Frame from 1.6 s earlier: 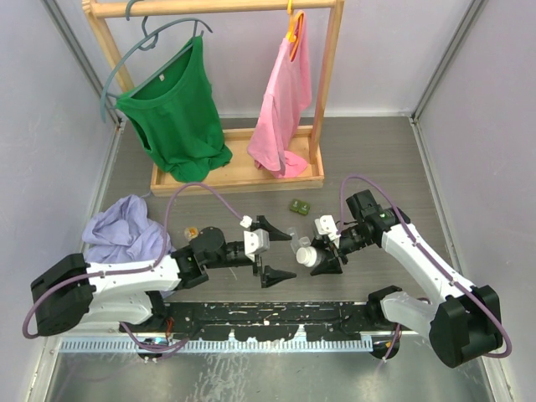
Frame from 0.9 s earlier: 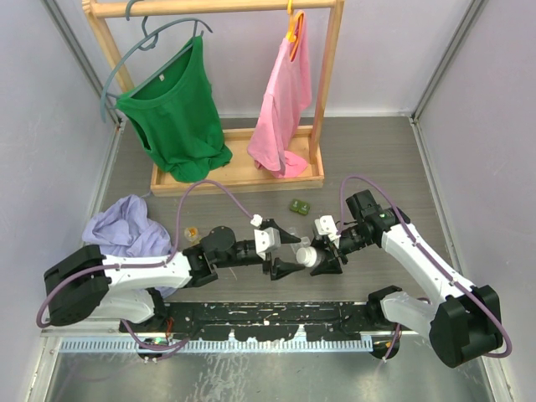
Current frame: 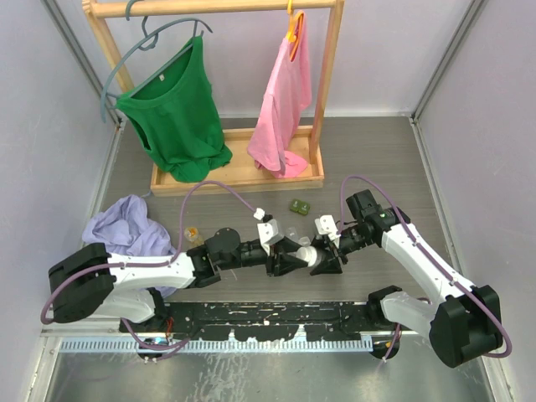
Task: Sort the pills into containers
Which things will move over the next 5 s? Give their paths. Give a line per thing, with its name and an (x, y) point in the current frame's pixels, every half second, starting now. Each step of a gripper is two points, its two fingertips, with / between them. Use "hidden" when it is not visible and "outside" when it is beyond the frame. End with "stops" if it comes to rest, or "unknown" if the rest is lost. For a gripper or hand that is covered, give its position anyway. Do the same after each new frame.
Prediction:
white bottle cap: (302, 255) (302, 253) (302, 252) (301, 254) (300, 255) (300, 255) (300, 255) (300, 255) (299, 253) (290, 247) (265, 238)
robot's left gripper: (303, 248)/(307, 259) (299, 249)/(305, 254) (296, 252)/(302, 250) (293, 247)/(303, 244) (266, 246)/(280, 257) (277, 245)/(285, 279) (293, 234)/(301, 268) (300, 244)/(303, 262) (299, 246)/(303, 257) (288, 240)/(294, 240) (252, 235)/(261, 232)

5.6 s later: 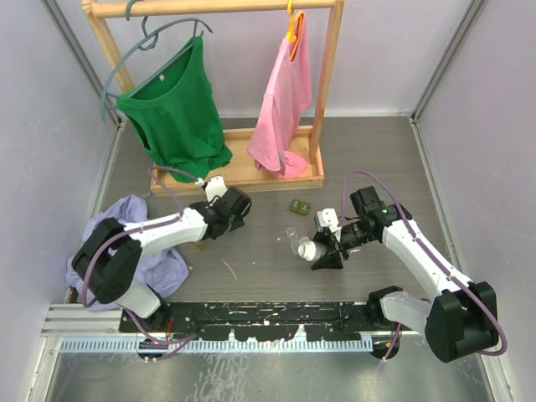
white pill bottle: (314, 251) (341, 200) (359, 161) (374, 129) (358, 164) (338, 195) (322, 223) (312, 241) stops
robot's left gripper: (224, 223)/(236, 219) (228, 219)/(252, 213) (233, 225)/(249, 229) (243, 226)/(255, 230) (250, 224)/(262, 230) (237, 220)/(256, 238) (236, 216)/(257, 236) (244, 217)/(264, 237) (227, 208)/(251, 226) (229, 215)/(252, 233) (228, 216)/(251, 235)
robot's right gripper: (311, 267)/(307, 249) (318, 249)/(317, 231) (337, 174)/(346, 153) (351, 139)/(356, 117) (337, 178)/(342, 152) (309, 231)/(306, 213) (314, 248)/(308, 231) (318, 252)/(312, 235) stops

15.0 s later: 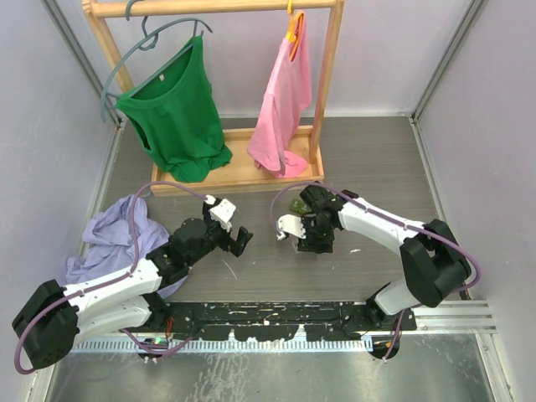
white pill bottle: hidden hidden (348, 162) (334, 185) (319, 228) (312, 237) hidden hidden hidden (313, 200) (317, 201)
robot's left gripper: (229, 215)/(252, 233) (227, 213)/(251, 232) (219, 215)/(243, 233) (220, 217)/(244, 235) (220, 218)/(244, 236) (221, 219)/(245, 237) (221, 219)/(245, 237) (221, 219)/(245, 237) (221, 219)/(245, 237) (229, 215)/(253, 227) (221, 223)/(249, 228)
robot's right gripper: (319, 251)/(317, 235) (316, 204)/(320, 185) (335, 148)/(341, 120) (320, 211)/(323, 192) (317, 245)/(315, 228) (317, 247)/(314, 231) (318, 249)/(315, 232) (320, 248)/(316, 232) (319, 249)/(316, 232) (307, 213)/(312, 195) (304, 213)/(306, 194)

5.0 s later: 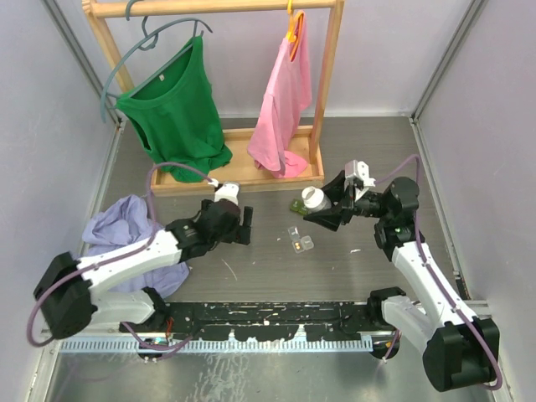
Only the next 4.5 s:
white pill bottle: (317, 201) (317, 204) (318, 204) (318, 205) (319, 205) (319, 210) (320, 226) (318, 235) (315, 236) (314, 236)
white bottle cap: hidden (225, 226) (225, 226) (225, 226) (226, 227) (242, 234) (274, 243) (289, 237) (297, 234) (300, 234)
robot's left gripper: (220, 224)/(248, 229) (216, 224)/(235, 226) (219, 223)/(236, 225) (218, 224)/(234, 225) (219, 225)/(231, 226) (236, 226)/(246, 227) (273, 240)/(277, 242) (290, 233)/(293, 235) (296, 233)/(301, 234) (298, 232)/(303, 234)
robot's right gripper: (304, 214)/(306, 195) (306, 219)/(308, 201) (307, 219)/(309, 202) (307, 220)/(310, 202) (308, 219)/(310, 202) (309, 223)/(310, 205) (313, 240)/(313, 221) (311, 248)/(310, 228) stops

